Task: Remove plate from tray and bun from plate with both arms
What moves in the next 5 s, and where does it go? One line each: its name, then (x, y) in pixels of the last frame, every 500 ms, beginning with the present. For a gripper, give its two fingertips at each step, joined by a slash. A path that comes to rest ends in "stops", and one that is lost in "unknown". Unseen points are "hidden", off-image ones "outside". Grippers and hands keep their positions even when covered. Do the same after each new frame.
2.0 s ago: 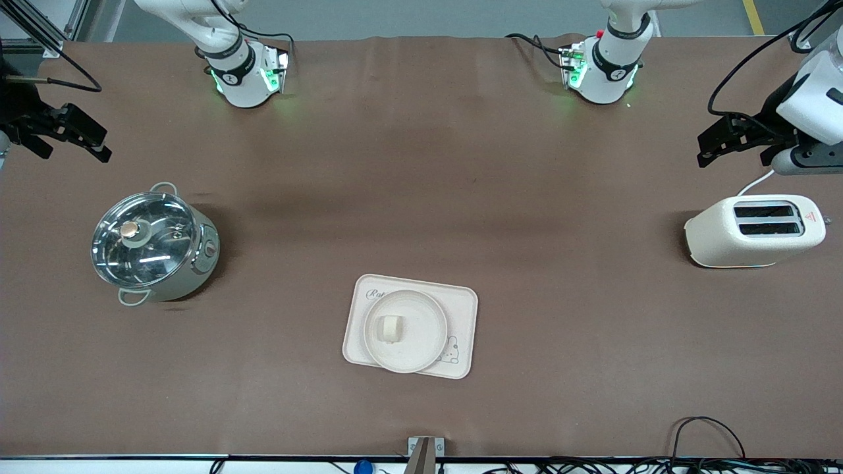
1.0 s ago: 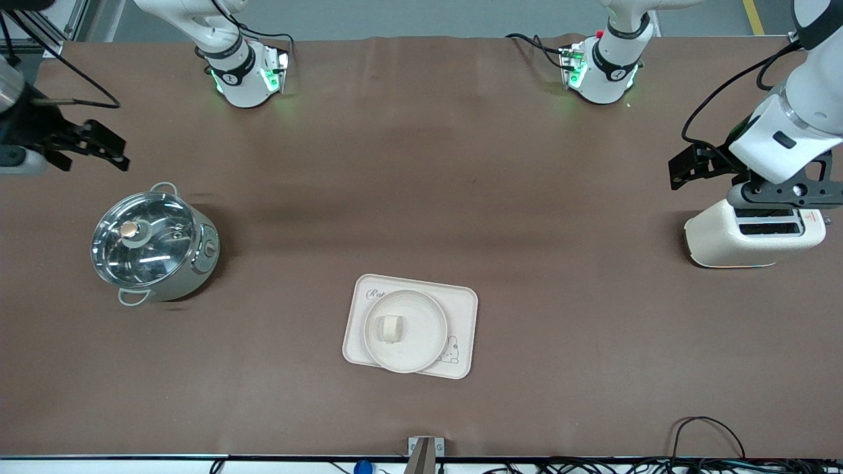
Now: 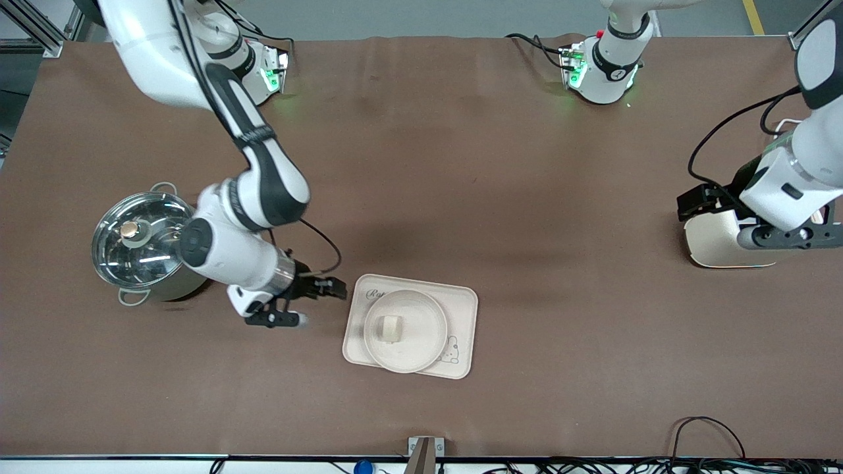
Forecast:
round cream plate: (406, 330) (406, 330) (406, 330) (413, 313) (429, 270) (444, 227) (450, 208) stops
small white bun: (390, 328) (390, 328) (391, 328) (399, 311) (413, 269) (428, 227) (435, 209) (436, 210) hidden hidden hidden
robot's left gripper: (682, 216)/(736, 215) (669, 229)/(721, 229) (669, 229)/(721, 229) (669, 229)/(721, 229) (669, 229)/(721, 229) (669, 230)/(721, 229) (668, 230)/(720, 229) (611, 224)/(660, 225) (490, 210)/(534, 204) (437, 215)/(472, 200) (431, 227)/(458, 207)
robot's right gripper: (314, 294)/(343, 294) (347, 320)/(364, 321) (358, 324)/(374, 325) (372, 324)/(375, 324) (384, 315)/(386, 315) (403, 239)/(405, 239) (411, 208)/(416, 207) (384, 230)/(412, 229) (250, 295)/(289, 286) (102, 241)/(148, 237) (42, 162)/(97, 158)

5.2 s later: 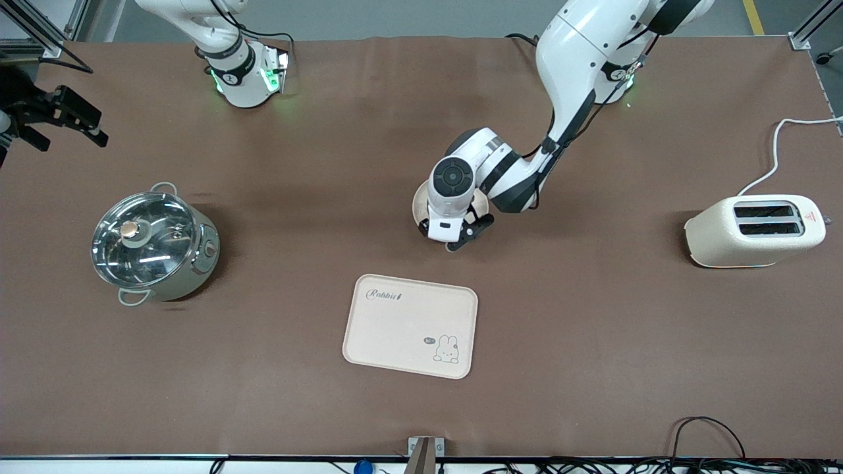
small white bun: hidden hidden hidden hidden hidden hidden hidden (578, 287) (592, 301) stops
robot's left gripper: (431, 228)/(458, 208) (431, 229)/(453, 211) (431, 225)/(450, 208) (428, 222)/(443, 210) (431, 221)/(441, 212) (433, 226)/(440, 219) (487, 256)/(494, 247) (582, 300)/(589, 292) (590, 312)/(602, 299) (590, 325)/(617, 303) (641, 324)/(680, 309)
robot's right gripper: (49, 148)/(103, 144) (32, 151)/(90, 148) (15, 173)/(73, 172) (16, 168)/(74, 167) stops

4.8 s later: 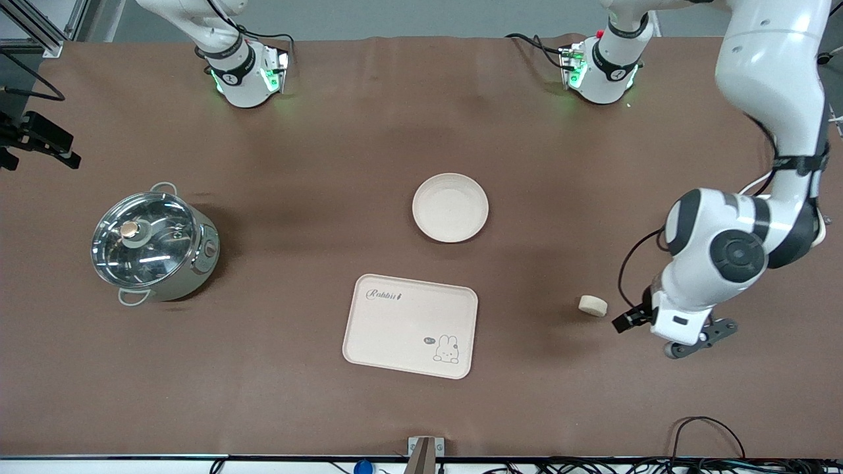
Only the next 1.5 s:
robot's left gripper: (621, 327)/(656, 310) (664, 298)/(709, 284) (707, 207)/(763, 203) (719, 161)/(777, 159)

